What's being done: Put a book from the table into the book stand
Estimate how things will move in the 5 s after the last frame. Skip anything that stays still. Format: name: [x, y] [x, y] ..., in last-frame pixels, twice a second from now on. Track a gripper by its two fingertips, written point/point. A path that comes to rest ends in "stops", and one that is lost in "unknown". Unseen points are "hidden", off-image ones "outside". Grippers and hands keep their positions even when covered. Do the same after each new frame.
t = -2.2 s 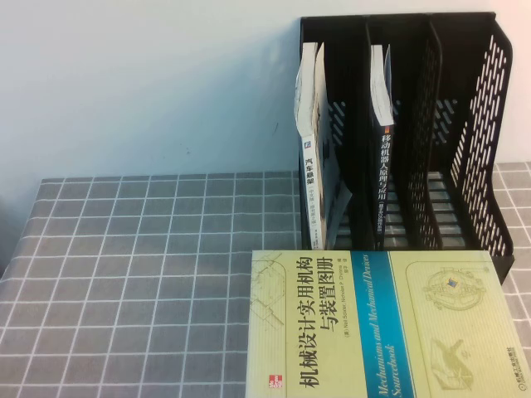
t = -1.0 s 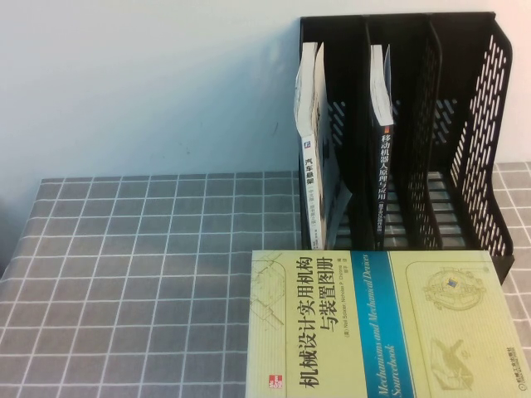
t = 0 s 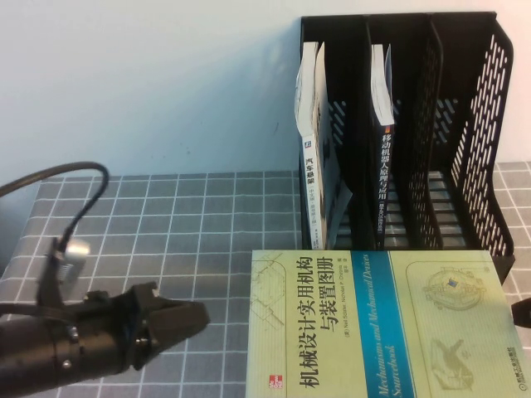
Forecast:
yellow-green hardcover book with blue spine: [382, 326] [374, 325] [370, 323] [354, 327] [338, 331] [328, 313] [327, 262] [326, 211] [344, 122] [385, 73] [423, 60]
left gripper: [207, 313]/[202, 322] [245, 328]/[218, 362] [247, 328]/[221, 361] [243, 332]/[217, 362] [238, 335]/[214, 363] [242, 305]/[220, 329] [257, 223]/[240, 243] [272, 141]/[259, 157] outside [388, 3]/[373, 17] outside
right gripper: [512, 311]/[513, 318] [495, 302]/[496, 309] [488, 298]/[490, 305] [473, 301]/[474, 308] [457, 304]/[459, 311] [455, 309]/[456, 316] [471, 317]/[473, 324] [487, 324]/[489, 332] [493, 351]/[495, 359] outside outside

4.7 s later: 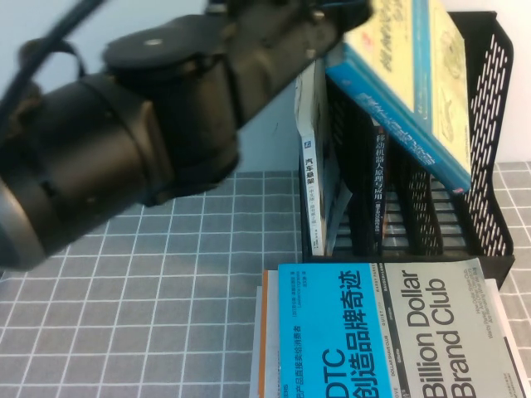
yellow-green hardcover book with blue spine: [403, 70] [436, 53] [468, 35] [467, 45] [454, 77] [460, 108] [462, 129] [465, 138] [463, 138] [460, 137] [458, 135]
left gripper: [388, 3]/[373, 17] outside outside outside [473, 18]/[455, 20] [472, 43]/[453, 44] [477, 65]/[449, 65] [486, 74]/[445, 74] outside outside outside

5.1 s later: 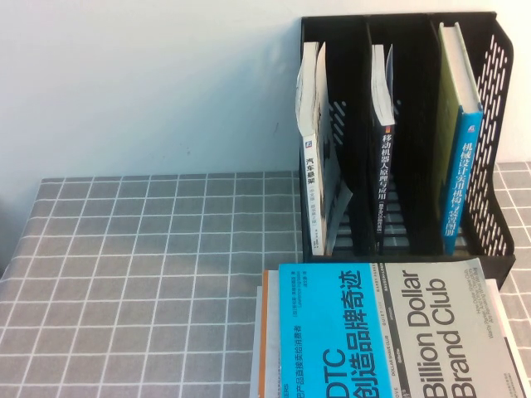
yellow-green hardcover book with blue spine: [457, 135] [457, 135] [457, 135] [457, 135] [456, 130] [455, 125] stops

